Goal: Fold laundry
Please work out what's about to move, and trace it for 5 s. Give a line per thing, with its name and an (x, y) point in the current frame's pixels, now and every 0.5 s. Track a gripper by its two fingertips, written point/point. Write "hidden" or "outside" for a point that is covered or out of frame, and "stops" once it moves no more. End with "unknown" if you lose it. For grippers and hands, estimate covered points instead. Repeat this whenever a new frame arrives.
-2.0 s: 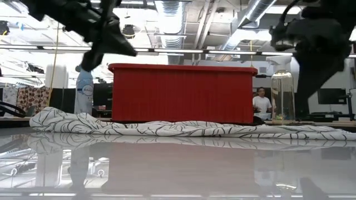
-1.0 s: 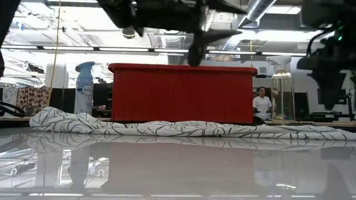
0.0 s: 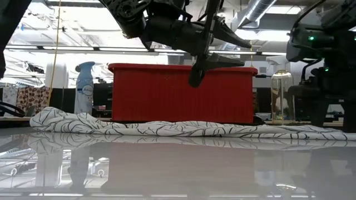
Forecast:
white leaf-patterned cloth: (189, 128) (191, 128) (191, 128) (193, 127) (193, 125) (182, 123) (166, 123) (161, 124) (156, 126) stops
robot's left gripper: (244, 61)/(250, 46) (241, 65)/(246, 50) (172, 123)/(174, 121) (184, 123)/(184, 123) (188, 121)/(188, 121) (189, 120)/(189, 120) (165, 110)/(165, 110) (147, 82)/(147, 82) (133, 69)/(133, 69) (124, 58)/(124, 58) (116, 55)/(116, 55)
robot's right gripper: (324, 139)/outside (331, 142)/(345, 143) (333, 141)/(334, 142) (313, 128)/(315, 128) (282, 104)/(283, 105) (243, 97)/(244, 98) (203, 94)/(204, 95) (182, 97)/(187, 102) (197, 93)/(206, 97) (220, 109)/(226, 109) (228, 110)/(234, 111)

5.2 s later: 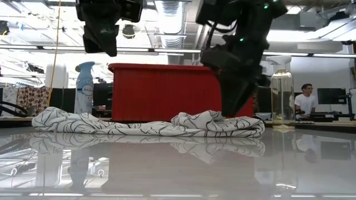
robot's left gripper: (115, 53)/(115, 53) (112, 52)/(112, 52) (104, 48)/(104, 48) (105, 49)/(105, 49) (104, 48)/(104, 48) (102, 47)/(102, 47) (107, 44)/(107, 44) (109, 44)/(109, 44) (110, 45)/(110, 43) (109, 45)/(109, 44) (113, 48)/(113, 46)
robot's right gripper: (221, 116)/(228, 117) (163, 76)/(168, 82) (220, 122)/(223, 123) (228, 117)/(231, 118) (223, 118)/(226, 118) (207, 117)/(210, 118) (157, 66)/(159, 70) (217, 109)/(220, 111) (215, 111)/(225, 114) (215, 124)/(222, 126) (182, 98)/(184, 100)

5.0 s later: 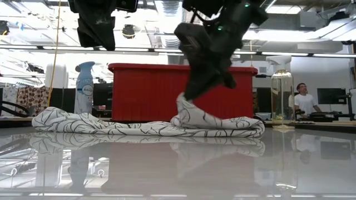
robot's left gripper: (113, 48)/(113, 46) (115, 48)/(115, 47) (117, 49)/(117, 48) (117, 50)/(118, 48) (119, 50)/(119, 49) (131, 41)/(131, 40) stops
robot's right gripper: (182, 98)/(184, 100) (174, 92)/(179, 98) (199, 122)/(202, 123) (180, 119)/(180, 120) (175, 106)/(175, 107) (199, 111)/(199, 111) (197, 122)/(197, 122) (157, 97)/(158, 97) (190, 112)/(190, 112) (188, 123)/(188, 123) (146, 98)/(147, 98)

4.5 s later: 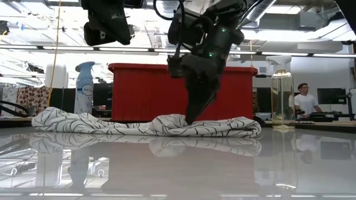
white leaf-patterned cloth: (149, 126) (148, 126) (148, 126) (147, 126) (147, 126) (146, 127) (146, 127) (146, 127) (146, 127) (166, 127) (207, 124)
robot's left gripper: (128, 41)/(129, 40) (129, 42)/(129, 40) (129, 41)/(129, 40) (127, 43)/(127, 41) (129, 44)/(129, 43) (151, 44)/(152, 42) (180, 54)/(182, 48) (173, 93)/(180, 82) (170, 126)/(179, 118) (178, 135)/(188, 127) (205, 57)/(212, 40)
robot's right gripper: (188, 123)/(188, 123) (146, 98)/(147, 98) (189, 114)/(189, 114) (174, 121)/(174, 122) (154, 105)/(154, 105) (206, 100)/(206, 100) (247, 105)/(259, 107) (228, 117)/(248, 123) (227, 135)/(248, 140) (248, 141)/(250, 141) (293, 116)/(294, 115)

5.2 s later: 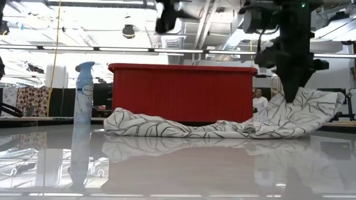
white leaf-patterned cloth: (227, 122) (216, 120) (204, 117) (195, 116) (211, 113) (233, 109) (236, 107) (220, 105) (203, 110) (185, 110) (173, 117)
robot's left gripper: (200, 15)/outside outside (122, 30)/(127, 21) (97, 99)/(97, 99) (114, 133)/(114, 133) (180, 125)/(180, 125) (179, 51)/(179, 51) (116, 110)/(116, 110) (123, 128)/(123, 128) (132, 127)/(132, 127) (137, 125)/(137, 125)
robot's right gripper: (293, 103)/(294, 103) (251, 87)/(252, 88) (226, 78)/(227, 78) (235, 79)/(236, 79) (242, 74)/(243, 75) (257, 67)/(258, 67) (253, 64)/(254, 65) (229, 51)/(230, 52) (196, 70)/(197, 71) (178, 68)/(181, 71) (168, 61)/(174, 72)

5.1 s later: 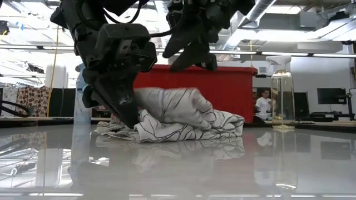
white leaf-patterned cloth: (171, 118) (169, 119) (169, 119) (169, 123) (168, 126) (166, 125) (165, 124) (166, 124) (166, 124) (165, 124) (186, 127)
robot's left gripper: (135, 125)/(135, 125) (135, 37)/(135, 37) (149, 85)/(149, 85) (123, 105)/(123, 105) (102, 131)/(102, 131) (128, 85)/(128, 85) (155, 86)/(155, 86) (145, 124)/(145, 124) (157, 83)/(157, 83) (152, 119)/(152, 119) (180, 115)/(180, 115)
robot's right gripper: (165, 57)/(171, 71) (172, 74)/(178, 81) (176, 77)/(177, 77) (173, 116)/(174, 117) (191, 127)/(192, 127) (204, 84)/(205, 85) (211, 115)/(211, 115) (224, 127)/(224, 127) (220, 72)/(220, 73) (243, 26)/(243, 27) (260, 4)/(260, 5)

